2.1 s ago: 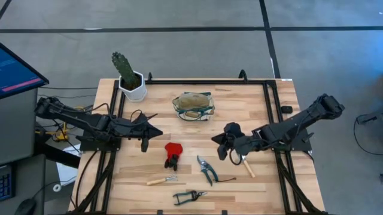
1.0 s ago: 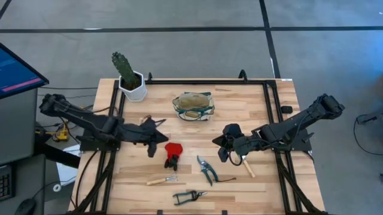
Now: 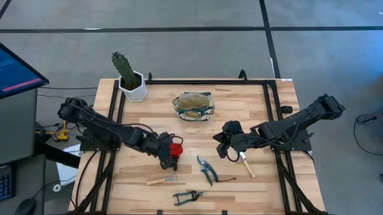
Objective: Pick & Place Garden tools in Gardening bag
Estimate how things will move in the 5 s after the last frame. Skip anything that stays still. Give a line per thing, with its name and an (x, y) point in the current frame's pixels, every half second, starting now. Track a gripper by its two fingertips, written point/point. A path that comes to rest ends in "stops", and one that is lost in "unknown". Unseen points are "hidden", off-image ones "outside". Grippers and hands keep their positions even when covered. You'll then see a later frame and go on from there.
red and black glove: (173, 156) (173, 156) (173, 156) (174, 155) (176, 155) (177, 152) (177, 146) (177, 140) (177, 123) (181, 108) (191, 95)
robot's left gripper: (169, 151)/(171, 154) (169, 146)/(173, 152) (169, 148)/(173, 154) (171, 151)/(174, 156) (173, 149)/(176, 153) (174, 150)/(175, 151) (175, 151)/(175, 151) (172, 136)/(172, 136) (169, 120)/(169, 120) (173, 103)/(173, 103) (187, 91)/(187, 91)
robot's right gripper: (213, 137)/(213, 137) (214, 137)/(214, 137) (214, 137)/(214, 137) (214, 137)/(214, 137) (214, 137)/(214, 137) (214, 137)/(214, 137) (214, 137)/(214, 137) (214, 137)/(214, 137) (214, 135)/(214, 135) (213, 135)/(213, 135) (218, 126)/(218, 126)

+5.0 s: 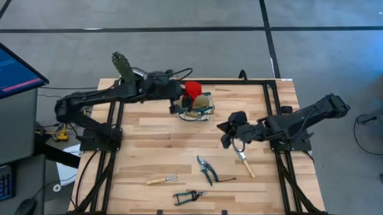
red and black glove: (191, 95) (196, 95) (197, 91) (193, 101) (194, 105) stops
robot's left gripper: (187, 91)/(187, 91) (193, 92)/(193, 92) (194, 88)/(194, 89) (188, 101)/(188, 101) (190, 107)/(190, 107) (191, 104)/(191, 107) (192, 102)/(191, 109) (193, 101)/(192, 109) (184, 87)/(185, 93) (166, 81)/(168, 84) (163, 104)/(163, 109)
robot's right gripper: (218, 126)/(218, 126) (225, 113)/(225, 113) (222, 114)/(222, 114) (222, 114)/(222, 114) (222, 114)/(222, 114) (223, 115)/(223, 115) (223, 115)/(223, 115) (223, 115)/(223, 115) (224, 111)/(224, 110) stops

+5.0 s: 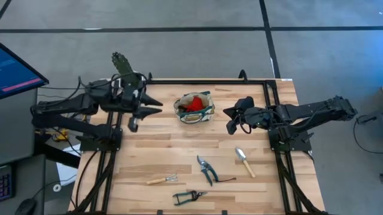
robot's left gripper: (163, 104)/(163, 109) (155, 110)/(154, 114) (155, 117)/(153, 121) (159, 123)/(158, 127) (159, 123)/(158, 127) (159, 123)/(158, 127) (160, 121)/(159, 126) stops
robot's right gripper: (224, 110)/(224, 110) (222, 115)/(222, 115) (219, 120)/(219, 120) (217, 132)/(217, 132) (225, 142)/(225, 142) (240, 159)/(240, 159) (245, 163)/(247, 162) (248, 167)/(252, 164) (251, 170)/(255, 167) (250, 170)/(254, 167) (249, 171)/(252, 168)

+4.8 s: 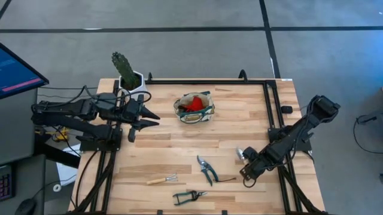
wooden-handled trowel: (246, 162) (246, 162) (245, 162) (245, 162) (245, 162) (243, 161) (237, 154) (226, 139) (218, 129) (216, 126) (212, 121)
robot's left gripper: (160, 119)/(160, 123) (160, 119)/(160, 123) (160, 118)/(160, 122) (160, 118)/(160, 122) (160, 118)/(160, 122) (160, 118)/(160, 122) (161, 118)/(160, 122) (179, 122)/(179, 126) (180, 122)/(180, 126) (179, 108)/(180, 111) (178, 96)/(179, 99)
robot's right gripper: (248, 171)/(252, 168) (248, 170)/(251, 167) (249, 169)/(251, 167) (249, 169)/(251, 167) (249, 168)/(251, 167) (249, 169)/(251, 167) (240, 161)/(242, 160) (227, 145)/(228, 144) (222, 136)/(224, 135) (220, 132)/(221, 131) (217, 127)/(218, 126)

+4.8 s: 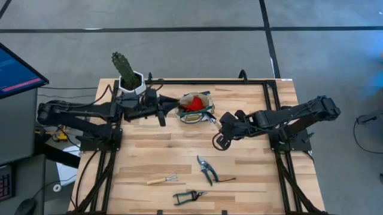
wooden-handled trowel: (215, 124) (207, 117) (202, 110) (198, 109) (196, 109) (194, 109) (194, 111) stops
robot's left gripper: (178, 100)/(180, 102) (175, 95)/(176, 97) (162, 95)/(162, 97) (175, 102)/(175, 105) (185, 102)/(185, 106) (188, 101)/(188, 105) (190, 99)/(191, 104) (191, 98)/(193, 102) (191, 97)/(193, 101) (192, 100)/(192, 100) (193, 101)/(193, 101)
robot's right gripper: (220, 130)/(221, 128) (209, 124)/(210, 123) (203, 116)/(204, 114) (200, 113)/(201, 111) (197, 116)/(198, 114) (196, 116)/(198, 114) (196, 118)/(197, 117) (196, 118)/(197, 117) (196, 118)/(197, 117) (196, 118)/(197, 117) (194, 124)/(198, 118)

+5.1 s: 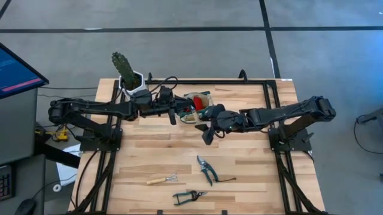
wooden-handled trowel: (194, 113) (195, 113) (194, 116) (193, 121) (191, 126) (190, 131) (193, 130) (195, 129) (197, 127) (200, 121) (213, 116)
robot's left gripper: (193, 101)/(193, 101) (192, 101)/(192, 101) (192, 105)/(192, 105) (191, 116)/(191, 116) (191, 121)/(191, 121) (192, 119)/(192, 119) (200, 119)/(200, 119) (199, 118)/(199, 118) (199, 117)/(199, 117) (196, 106)/(196, 110) (176, 96)/(174, 100)
robot's right gripper: (195, 126)/(199, 119) (217, 121)/(221, 116) (221, 121)/(221, 120) (204, 120)/(204, 120) (193, 127)/(194, 122) (193, 125)/(194, 120) (193, 125)/(193, 120) (193, 124)/(193, 121) (193, 123)/(193, 123) (198, 115)/(198, 115) (214, 109)/(214, 109)

